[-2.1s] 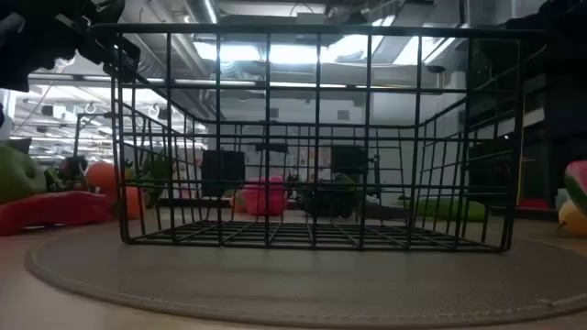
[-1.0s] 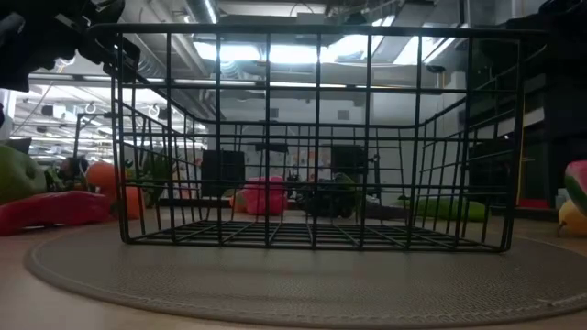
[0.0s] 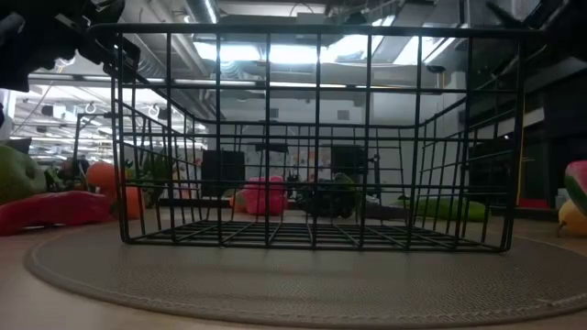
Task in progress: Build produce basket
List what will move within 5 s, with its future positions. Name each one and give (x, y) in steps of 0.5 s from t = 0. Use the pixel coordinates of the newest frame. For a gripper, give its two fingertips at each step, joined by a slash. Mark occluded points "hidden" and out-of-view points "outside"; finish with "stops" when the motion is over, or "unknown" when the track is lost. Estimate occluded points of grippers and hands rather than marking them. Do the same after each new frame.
green cucumber: (441, 209) (441, 209) (441, 209) (441, 209) (441, 209) (441, 209) (441, 209) (441, 209) (433, 205) (387, 160) (325, 79)
robot's left gripper: (122, 7)/outside outside outside outside outside outside outside outside stops
robot's right gripper: outside/(458, 25) outside (442, 2)/(448, 15) (405, 25)/(416, 33) (392, 128)/(405, 134) (397, 177)/(407, 178) (399, 199)/(408, 199) (403, 218)/(415, 217) (404, 222)/(412, 221) (359, 178)/(364, 178) (288, 79)/(290, 85)

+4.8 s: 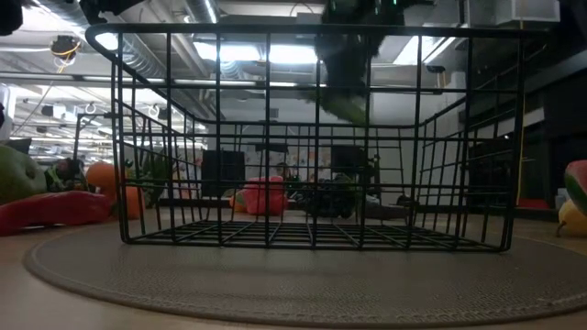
green cucumber: (338, 103) (305, 44) (304, 21) (309, 19) (315, 18) (310, 60) (305, 152) (302, 206) stops
dark purple eggplant: (376, 210) (376, 210) (376, 210) (376, 210) (376, 210) (376, 210) (376, 210) (376, 210) (376, 210) (372, 199) (365, 182)
robot's right gripper: (310, 114)/(313, 118) (282, 58)/(283, 67) (278, 41)/(280, 53) (278, 31)/(284, 50) (279, 28)/(285, 48) (282, 30)/(289, 55) (288, 62)/(301, 75) (338, 112)/(351, 116) (353, 177)/(369, 180) (357, 213)/(375, 214) (362, 217)/(379, 217)

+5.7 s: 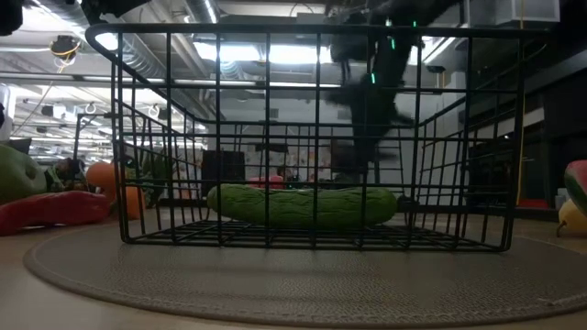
green cucumber: (302, 206) (302, 206) (302, 206) (302, 206) (302, 206) (302, 206) (302, 206) (302, 206) (302, 206) (309, 207) (314, 212)
dark purple eggplant: (356, 157) (324, 49) (311, 5) (310, 5) (308, 5) (305, 5) (298, 9) (295, 12) (295, 11) (275, 209) (275, 209)
robot's right gripper: (342, 164)/(345, 164) (293, 49)/(295, 52) (286, 14)/(287, 20) (284, 13)/(285, 18) (283, 20)/(284, 26) (283, 22)/(283, 28) (284, 28)/(283, 35) (282, 32)/(281, 39) (283, 28)/(280, 43) (283, 28)/(280, 44) (280, 50)/(280, 61)

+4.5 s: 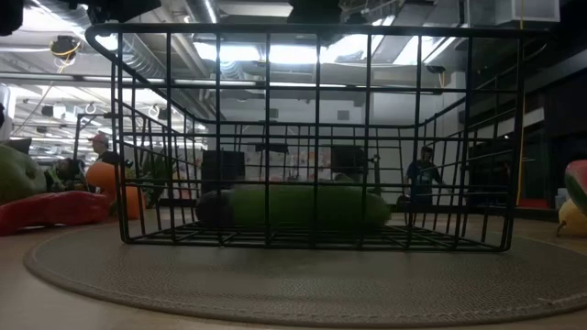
robot's left gripper: (157, 4)/outside (157, 4)/outside (157, 4)/outside (157, 3)/outside (164, 10)/(169, 0) (185, 31)/(188, 24) (139, 54)/(145, 43) (74, 135)/(88, 131) (74, 160)/(92, 157) (75, 177)/(93, 174) (92, 174)/(100, 173)
robot's right gripper: (283, 28)/(280, 44) (280, 50)/(280, 61) (282, 71)/(290, 79) (324, 79)/(331, 84) (370, 97)/(378, 98) (379, 93)/(386, 94) (378, 93)/(386, 94) (365, 90)/(374, 92) stops

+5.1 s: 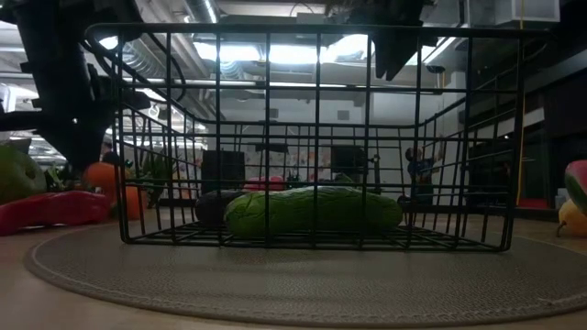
green cucumber: (314, 212) (314, 212) (314, 212) (314, 212) (314, 212) (320, 212) (330, 213) stops
cluster of oranges: (116, 190) (162, 121) (199, 66) hidden hidden hidden (215, 205) stops
robot's left gripper: (95, 174)/(97, 173) (135, 143)/(135, 143) (203, 21)/(203, 21) outside outside outside outside outside outside outside outside
robot's right gripper: (364, 90)/(372, 92) (364, 90)/(372, 92) (364, 90)/(372, 92) (364, 90)/(372, 92) (364, 90)/(372, 92) (364, 90)/(372, 92) (367, 91)/(376, 93) (399, 85)/(406, 89) (446, 13)/(449, 29) outside outside

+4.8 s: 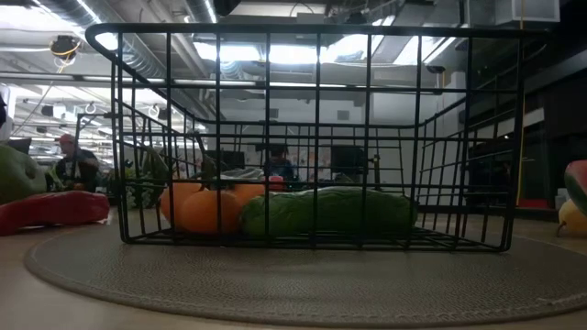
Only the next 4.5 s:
watermelon slice: (581, 186) (581, 186) (581, 186) (581, 186) (581, 186) (581, 186) (581, 186) (581, 186) (574, 189) (582, 143)

